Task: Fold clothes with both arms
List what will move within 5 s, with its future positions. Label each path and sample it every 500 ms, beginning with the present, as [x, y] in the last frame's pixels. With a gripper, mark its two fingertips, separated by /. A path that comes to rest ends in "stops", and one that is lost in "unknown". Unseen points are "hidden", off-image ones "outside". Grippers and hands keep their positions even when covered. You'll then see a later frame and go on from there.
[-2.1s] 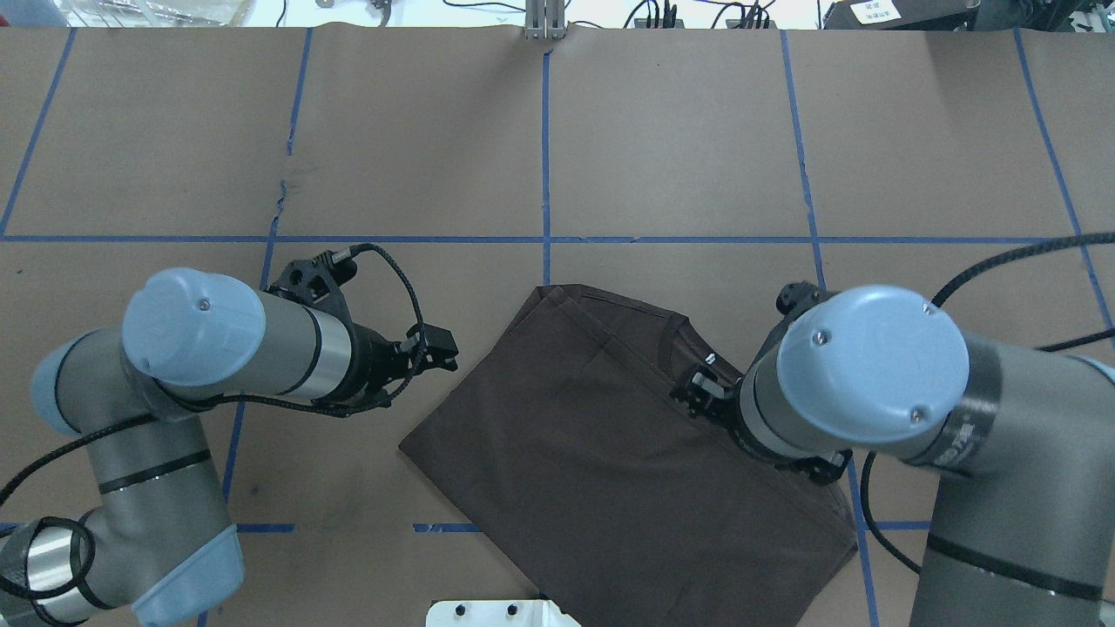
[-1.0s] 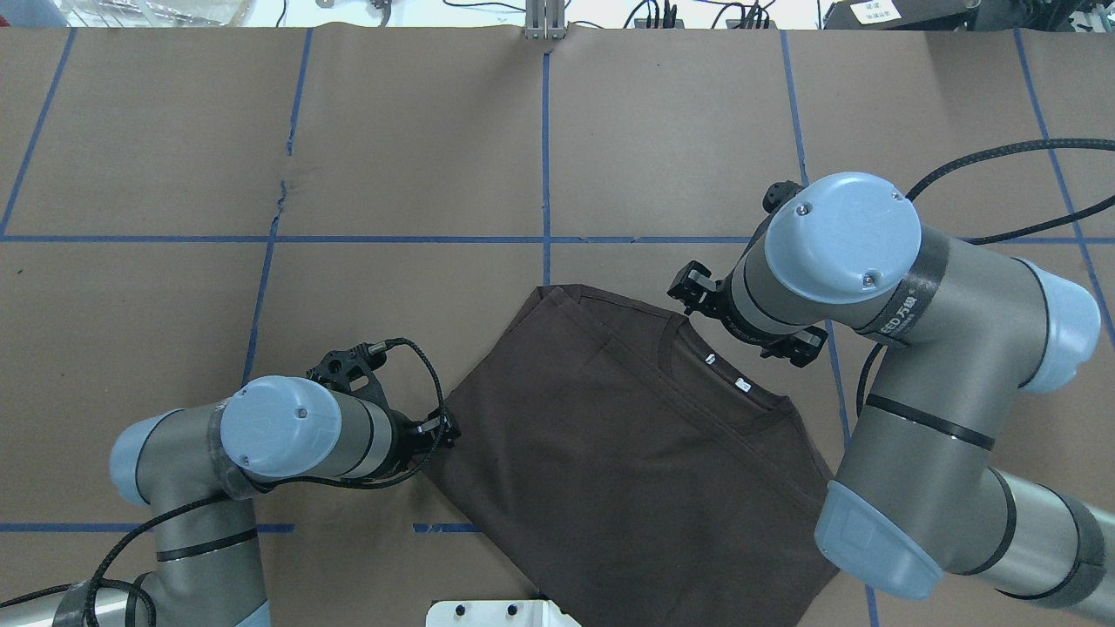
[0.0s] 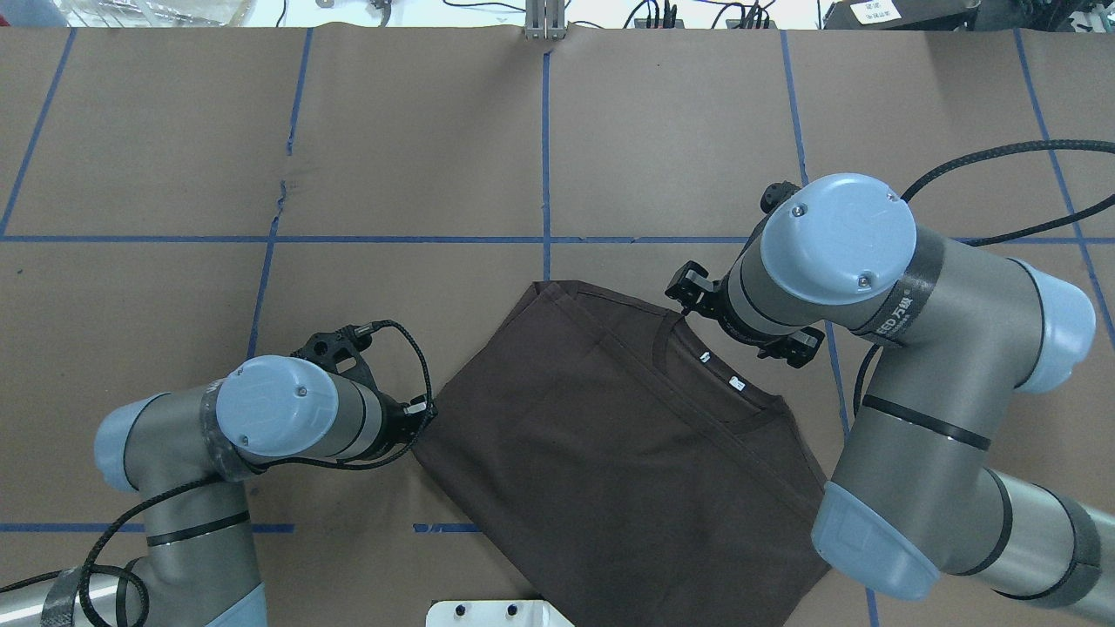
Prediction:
dark brown T-shirt: [625, 456] [595, 426] [560, 369] [534, 323] [521, 303] stops
robot's left gripper: [412, 434]/[413, 433] [392, 370]/[393, 369] [400, 228]/[402, 228] [424, 139]/[426, 138] [402, 127]/[431, 113] [395, 149]/[424, 132] [397, 180]/[426, 163] stops
robot's right gripper: [692, 311]/[761, 349] [691, 311]/[760, 349] [689, 311]/[759, 349] [676, 313]/[746, 351] [635, 335]/[703, 375] [602, 376]/[661, 416] [600, 403]/[655, 440] [601, 431]/[651, 463] [602, 440]/[646, 467] [612, 447]/[634, 461] [622, 451]/[624, 453]

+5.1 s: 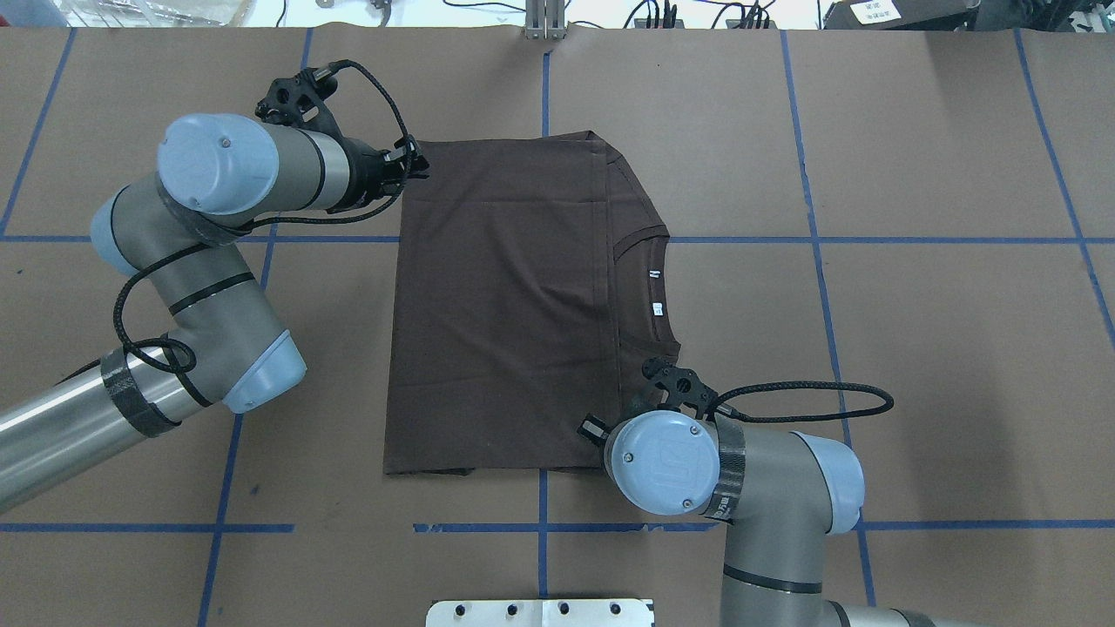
robot's left gripper: [398, 186]/[424, 170] [397, 185]/[424, 169] [397, 186]/[424, 170] [397, 185]/[424, 169] [397, 186]/[423, 170] [396, 185]/[423, 169] [377, 213]/[404, 196] [403, 319]/[431, 300] [393, 413]/[423, 393] [382, 466]/[412, 445] [384, 481]/[414, 461]

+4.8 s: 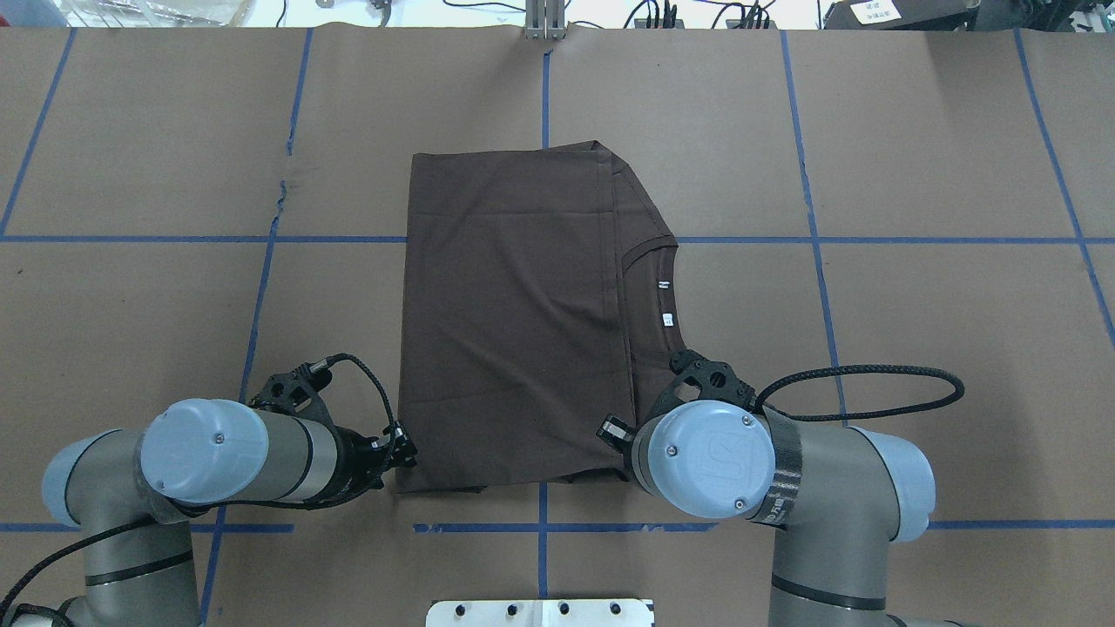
dark brown T-shirt: [531, 317] [531, 317] [531, 317] [531, 317] [536, 340] [542, 371] [545, 364] [548, 333] [540, 318] stops
robot's left gripper: [383, 477]/[413, 458] [389, 499]/[418, 481] [395, 504]/[419, 489] [406, 484]/[410, 482] [407, 470]/[408, 469] [410, 503]/[410, 502] [427, 446]/[428, 446] [417, 338]/[418, 337] [417, 253]/[419, 252] [389, 172]/[426, 154] [357, 166]/[415, 143]
robot's right gripper: [642, 458]/[642, 458] [643, 457]/[643, 457] [643, 457]/[643, 457] [643, 457]/[643, 457] [642, 457]/[642, 457] [667, 487]/[667, 487] [666, 410]/[666, 410] [634, 307]/[634, 307] [612, 254]/[612, 254] [588, 162]/[615, 179] [595, 127]/[648, 160]

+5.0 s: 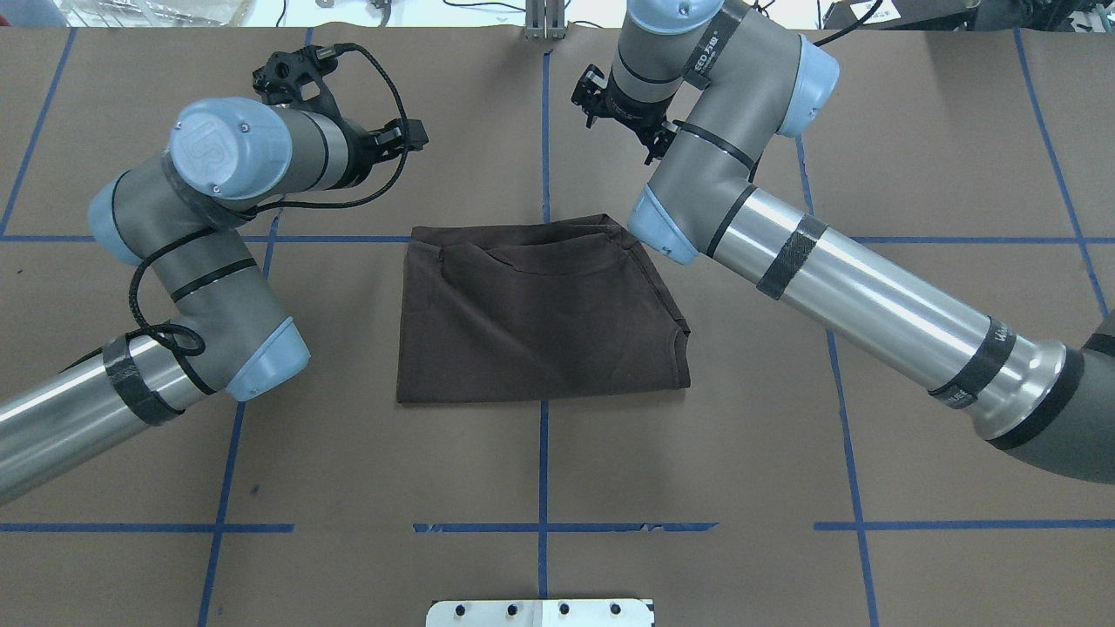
robot's left gripper: [359, 166]/[417, 142] [344, 172]/[403, 149] [335, 186]/[394, 165] [240, 172]/[302, 174] [27, 122]/[90, 142] outside outside outside outside outside outside
robot's right gripper: [594, 127]/[648, 160] [597, 110]/[654, 141] [597, 104]/[656, 135] [700, 131]/[762, 149] [902, 127]/[966, 135] [1063, 171]/outside [1109, 225]/outside outside outside outside outside

